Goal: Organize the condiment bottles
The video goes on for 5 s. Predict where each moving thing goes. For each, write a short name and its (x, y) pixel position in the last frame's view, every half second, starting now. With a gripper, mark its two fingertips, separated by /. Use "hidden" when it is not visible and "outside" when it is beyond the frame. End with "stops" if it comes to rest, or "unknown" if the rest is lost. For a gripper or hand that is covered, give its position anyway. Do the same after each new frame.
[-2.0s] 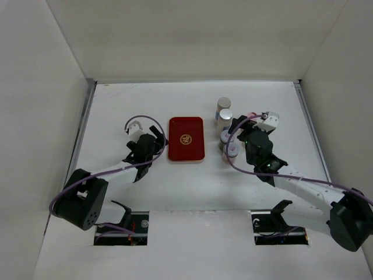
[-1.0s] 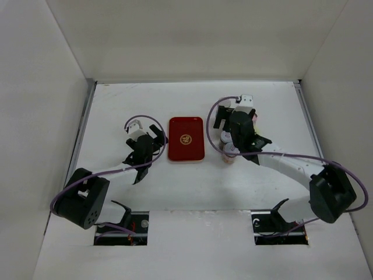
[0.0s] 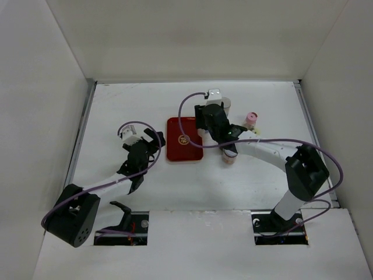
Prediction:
tall shiny-lidded white bottle: (203, 123) (192, 121) (181, 119) (175, 118) stops
tall blue-labelled bottle: (223, 110) (223, 110) (223, 110) hidden (223, 110) (223, 110) (223, 110) (223, 110) (223, 110) (223, 110) (214, 117)
dark jar with white lid: (226, 140) (226, 140) (226, 140) (226, 140) (226, 140) (219, 137) (203, 129) (192, 123) stops
robot's right gripper: (198, 116)/(212, 114) (175, 110)/(188, 108) (168, 113)/(185, 110) (218, 119)/(237, 120) (217, 133)/(236, 133) (219, 133)/(233, 133) (193, 114)/(206, 113) (184, 116)/(199, 114) (204, 101)/(222, 102) (214, 102)/(232, 103) (216, 112)/(229, 112)

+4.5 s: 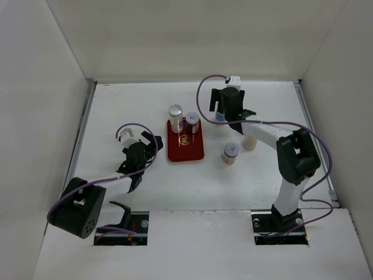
tall blue-labelled bottle: (223, 110) (213, 117) (204, 125) (195, 130) stops
robot's left gripper: (146, 147)/(159, 137) (146, 147)/(160, 137) (146, 147)/(160, 137) (146, 147)/(160, 137) (146, 147)/(160, 137) (147, 147)/(160, 137) (147, 148)/(161, 138) (147, 147)/(160, 137) (139, 145)/(151, 134) stops
robot's right gripper: (214, 102)/(232, 103) (216, 112)/(229, 112) (197, 122)/(210, 120) (189, 123)/(201, 121) (189, 123)/(207, 120) (222, 143)/(242, 143) (225, 149)/(238, 149) (203, 152)/(217, 148) (168, 148)/(181, 141) (169, 138)/(181, 133) (166, 133)/(181, 126)

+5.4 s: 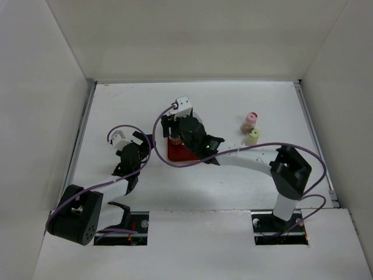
yellow-capped shaker: (252, 139) (252, 139) (252, 139) (232, 141) (212, 143) (195, 145) (187, 147) (180, 148) stops
pink-capped shaker: (249, 123) hidden hidden hidden hidden (249, 123) hidden hidden hidden hidden (213, 143)
robot's right gripper: (162, 121)/(177, 115) (238, 109)/(258, 113) (247, 124)/(265, 130) (246, 131)/(258, 135) (218, 134)/(229, 134) (186, 140)/(197, 138) (171, 145)/(185, 140) (203, 121)/(220, 121) (245, 114)/(263, 120) (245, 116)/(255, 119) (208, 134)/(219, 133)

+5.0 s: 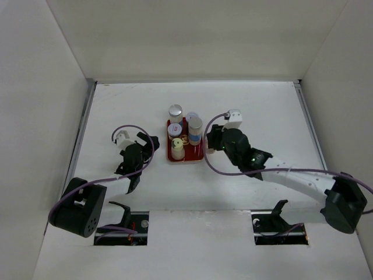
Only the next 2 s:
pink-capped shaker: (212, 144) (201, 148) (196, 149) stops
robot's left gripper: (144, 148)/(156, 137) (142, 148)/(154, 136) (139, 150)/(152, 137) (135, 151)/(149, 138) (137, 152)/(151, 139)
robot's right gripper: (208, 134)/(218, 133) (192, 141)/(202, 139) (193, 138)/(212, 134) (227, 133)/(246, 137) (226, 134)/(243, 140)

